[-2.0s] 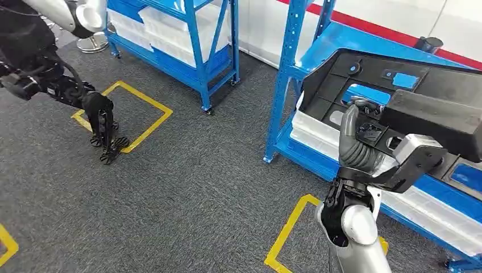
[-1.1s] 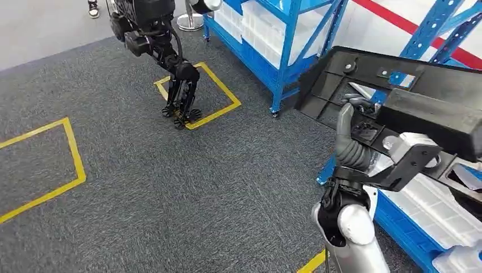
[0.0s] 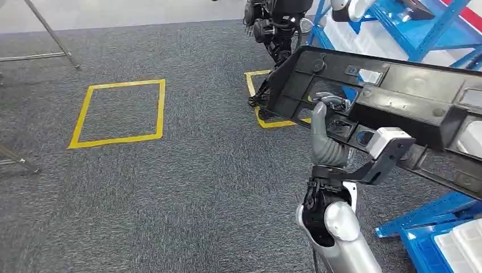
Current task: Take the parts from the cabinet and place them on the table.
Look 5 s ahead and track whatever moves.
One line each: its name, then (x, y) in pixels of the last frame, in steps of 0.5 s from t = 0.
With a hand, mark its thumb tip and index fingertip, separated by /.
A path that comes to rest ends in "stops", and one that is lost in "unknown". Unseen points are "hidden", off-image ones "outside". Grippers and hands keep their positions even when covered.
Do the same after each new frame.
black plastic bracket panel: (407, 117) (407, 117) (410, 118) (407, 117) (404, 116) (389, 119) (381, 119) (370, 117) (369, 119) stops
grey gloved robot hand: (321, 104)/(316, 96) (321, 106)/(316, 97) (325, 106)/(321, 97) (321, 107)/(316, 98) (316, 106)/(312, 97) (300, 111)/(294, 102) (293, 113)/(287, 104) (281, 115)/(275, 106) (281, 117)/(275, 108) (282, 119)/(276, 110) (279, 119)/(273, 111)

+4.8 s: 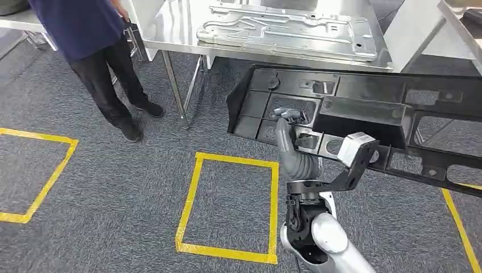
black plastic bracket panel: (369, 121) (362, 118) (359, 118) (368, 124) (377, 127) (373, 127) (364, 120) (355, 116) (352, 121) (343, 107) (339, 98)
grey gloved robot hand: (282, 120)/(276, 112) (274, 119)/(268, 110) (271, 120)/(265, 111) (281, 128)/(274, 120) (290, 132)/(283, 124) (286, 133)/(279, 124) (275, 127)/(268, 118) (266, 125)/(259, 117) (261, 132)/(255, 123) (252, 123)/(250, 117) (253, 125)/(251, 119)

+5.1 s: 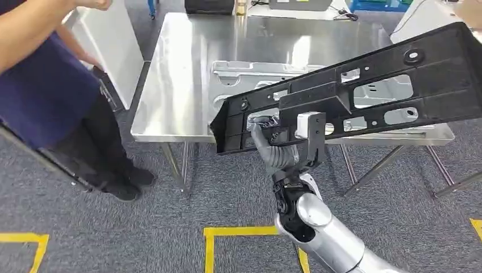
black plastic bracket panel: (339, 97) (330, 98) (305, 88) (281, 78) (193, 94) (153, 105) (188, 79) (254, 42) (268, 34) (233, 83) (189, 136)
grey gloved robot hand: (255, 126)/(252, 120) (246, 130)/(244, 124) (229, 139)/(228, 132) (213, 149)/(211, 141) (198, 162)/(194, 157) (190, 170)/(185, 162) (199, 137)/(194, 133) (239, 91)/(234, 87) (249, 80)/(247, 74) (227, 103)/(227, 97) (206, 114)/(208, 104)

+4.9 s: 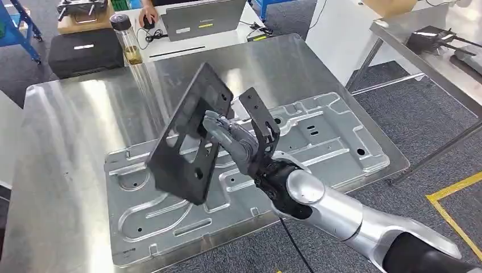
black plastic bracket panel: (192, 136) (175, 140) (174, 142) (178, 134) (182, 127) (185, 119) (195, 100) (206, 81) (195, 71) (152, 73) (101, 87)
grey gloved robot hand: (205, 121)/(208, 112) (209, 87)/(208, 69) (223, 81)/(228, 43) (235, 91)/(239, 52) (247, 101)/(250, 61) (258, 110)/(261, 69) (257, 126)/(261, 83) (255, 141)/(262, 96) (260, 155)/(265, 111) (274, 164)/(270, 127) (297, 184)/(293, 146)

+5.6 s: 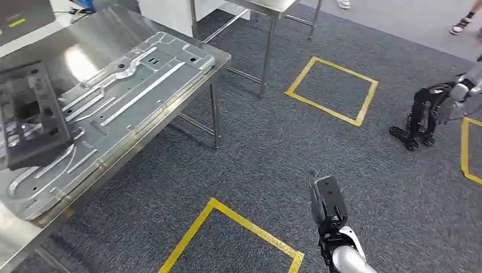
black plastic bracket panel: (26, 115) (5, 155) hidden hidden hidden hidden hidden hidden hidden hidden hidden
grey gloved robot hand: (312, 198)/(312, 172) (324, 209)/(327, 184) (334, 228)/(338, 207) outside outside outside outside outside outside outside outside

